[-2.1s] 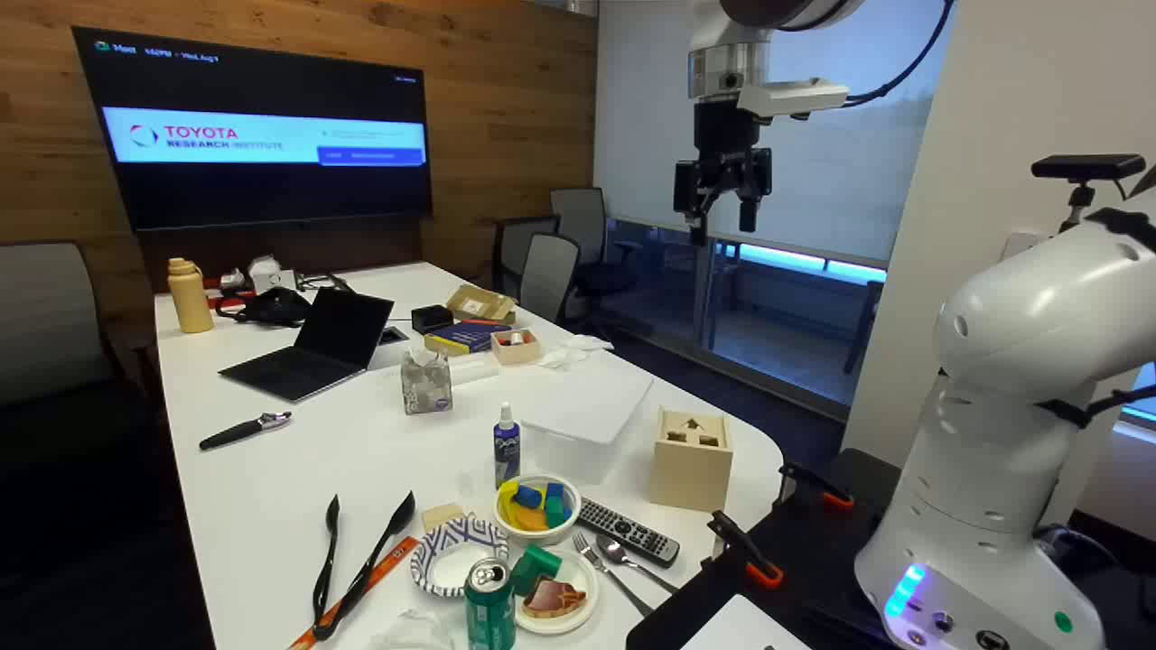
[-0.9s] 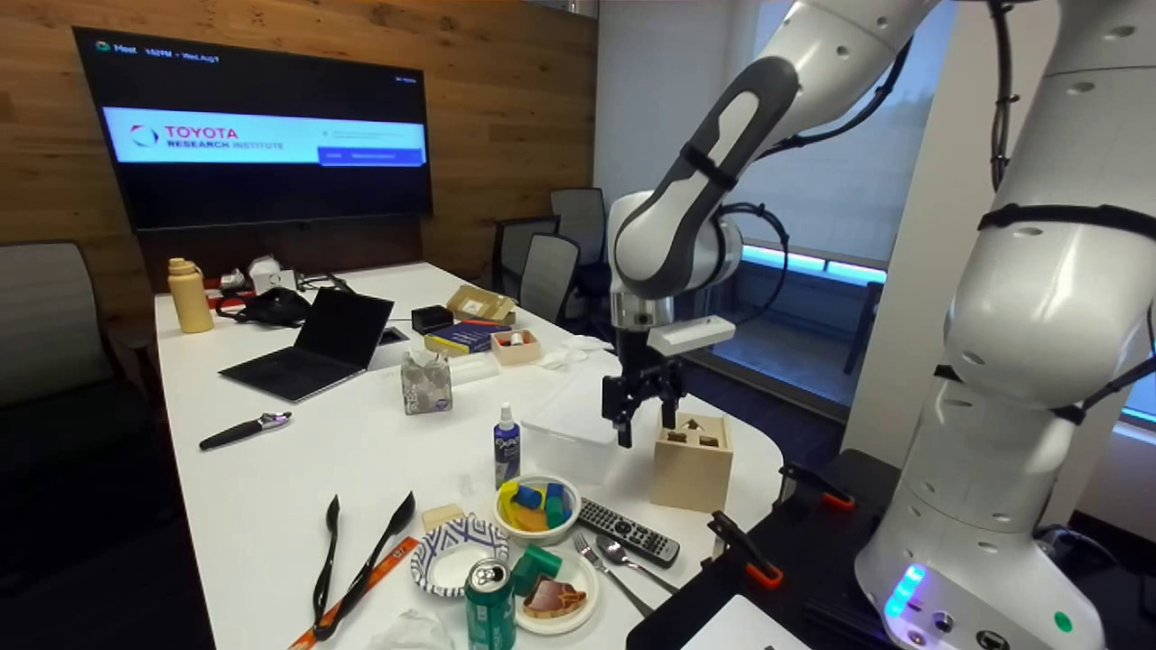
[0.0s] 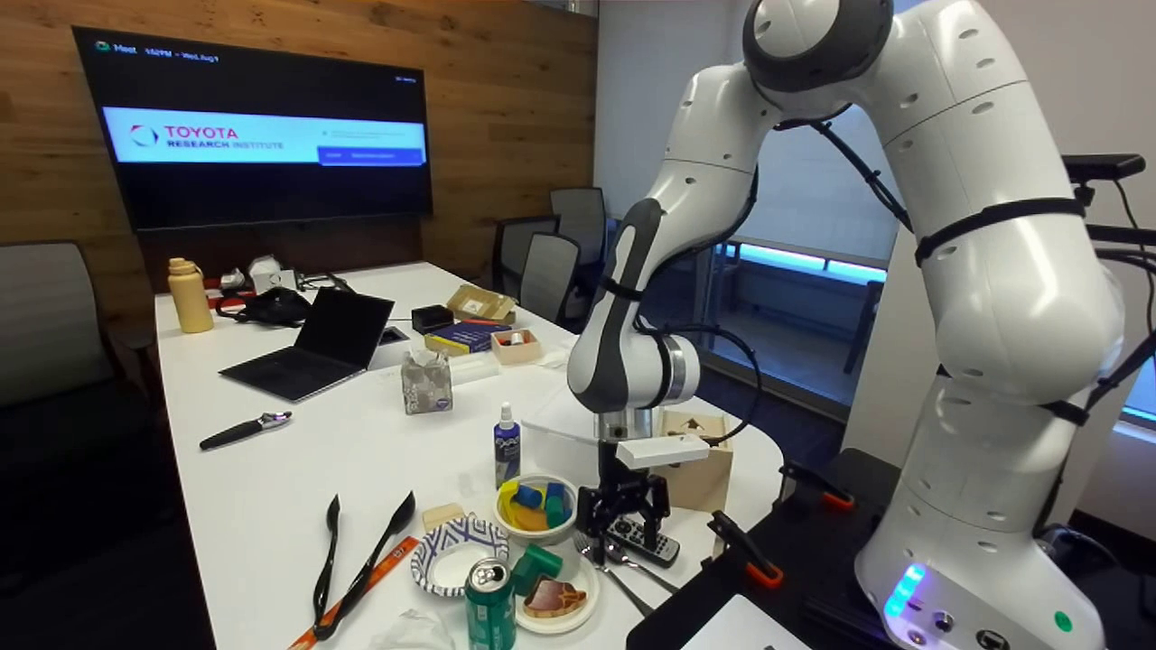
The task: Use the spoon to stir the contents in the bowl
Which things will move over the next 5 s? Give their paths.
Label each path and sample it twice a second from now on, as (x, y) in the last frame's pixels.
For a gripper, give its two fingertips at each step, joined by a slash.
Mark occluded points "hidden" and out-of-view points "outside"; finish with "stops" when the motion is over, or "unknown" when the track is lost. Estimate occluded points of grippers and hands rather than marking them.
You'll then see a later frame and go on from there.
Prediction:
metal spoon: (634, 563) (634, 563) (634, 563) (633, 562) (631, 559) (619, 563) (618, 565) (623, 567) (639, 525) (631, 466) (614, 454)
gripper: (648, 547)/(602, 560) (648, 574)/(599, 586) (654, 588)/(604, 601) (660, 575)/(614, 589) (650, 565)/(605, 580) (628, 581)/(607, 588) (621, 590)/(621, 590) (630, 584)/(630, 584) (634, 538)/(634, 538) (632, 475)/(632, 475) (604, 467)/(604, 467)

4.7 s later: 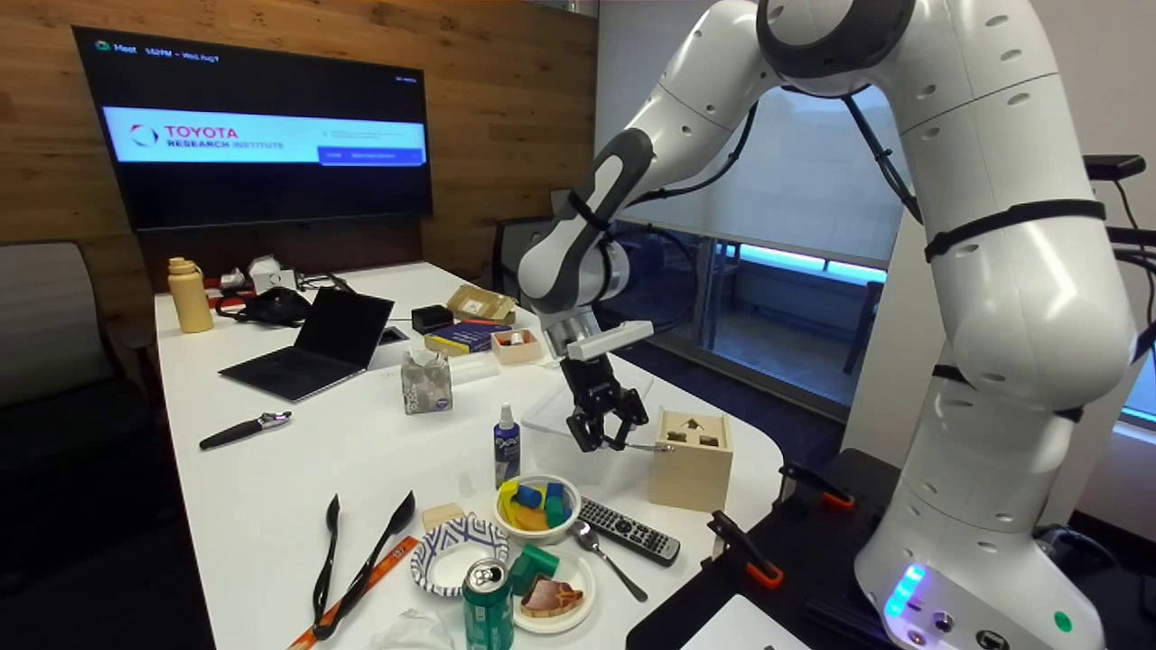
metal spoon: (625, 444) (609, 460) (593, 475) (577, 490) (563, 493) (549, 493) (551, 479) (579, 472) (583, 478) (586, 484) (575, 486)
gripper: (624, 460)/(624, 460) (598, 484)/(598, 484) (584, 509)/(584, 509) (581, 508)/(581, 508) (567, 516)/(567, 516) (549, 505)/(549, 505) (549, 488)/(549, 488) (584, 487)/(584, 487) (596, 501)/(596, 501) stops

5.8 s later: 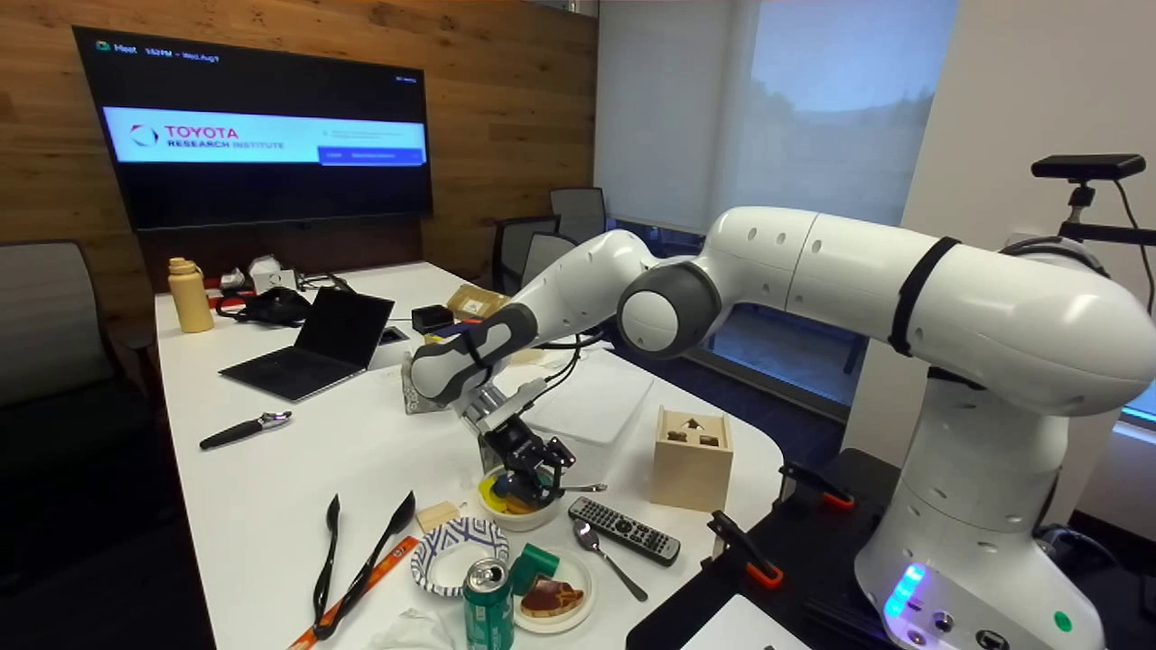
metal spoon: (558, 489) (546, 479) (549, 465) (573, 459) (583, 470) (583, 478) (577, 482) (573, 481) (558, 479) (539, 477) (532, 474)
white bowl with colorful blocks: (520, 498) (518, 496) (518, 495) (518, 495) (517, 495) (517, 495) (517, 495) (517, 495) (510, 490) (499, 483) (492, 482)
blue spray bottle: (491, 437) (485, 438) (475, 448) stops
gripper: (565, 501)/(565, 501) (552, 489)/(552, 489) (552, 472)/(552, 472) (583, 476)/(583, 476) (593, 488)/(593, 488) (590, 491)/(590, 491) (578, 498)/(578, 498) (580, 493)/(580, 493) (562, 492)/(562, 492) (540, 486)/(540, 486) (539, 487)/(539, 487)

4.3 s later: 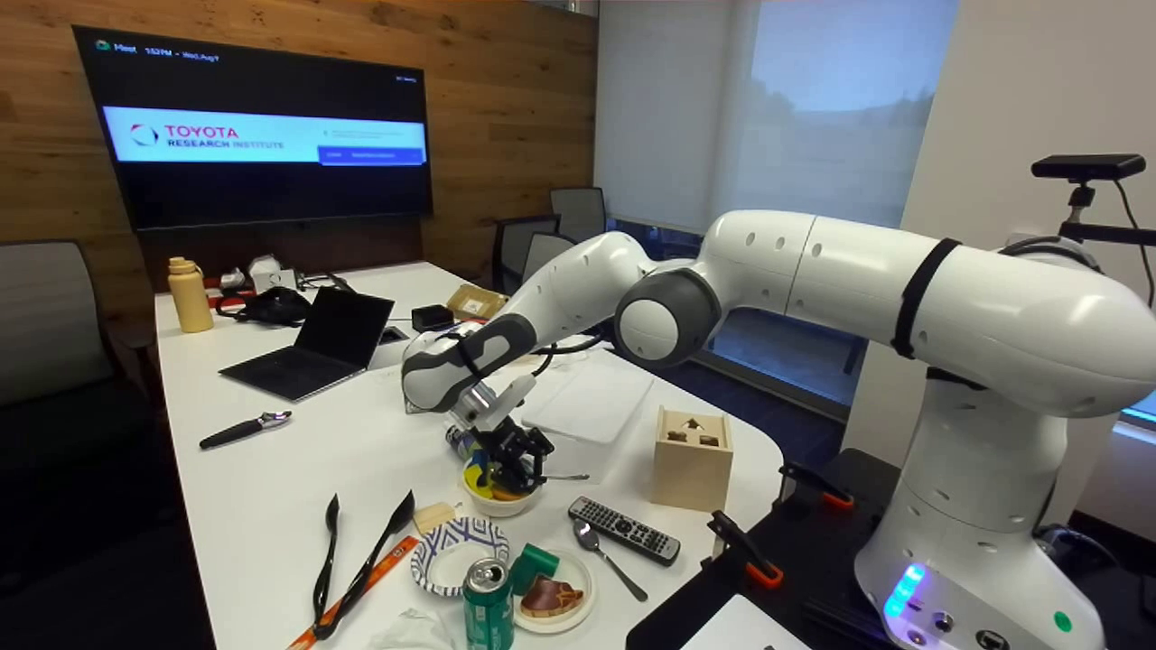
metal spoon: (542, 477) (534, 476) (527, 469) (515, 501) (508, 519) (515, 514) (556, 510) (605, 508) (623, 516) (620, 538) (612, 552)
gripper: (546, 487)/(546, 487) (538, 487)/(538, 487) (532, 480)/(532, 480) (517, 503)/(517, 503) (507, 528)/(507, 528) (511, 514)/(511, 514) (548, 510)/(548, 510) (618, 517)/(618, 517) (624, 512)/(624, 512) (616, 538)/(616, 538) (612, 551)/(612, 551)

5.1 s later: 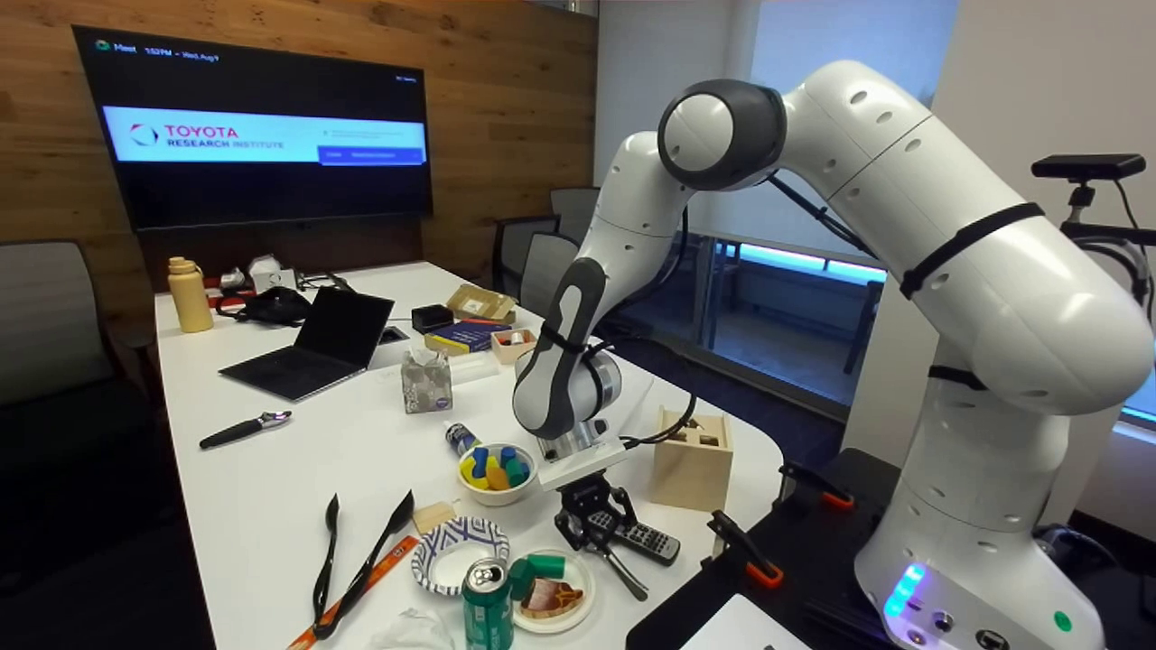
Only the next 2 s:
gripper: (609, 557)/(609, 557) (605, 566)/(604, 566) (616, 553)/(597, 562) (616, 527)/(574, 547) (597, 493)/(555, 513)

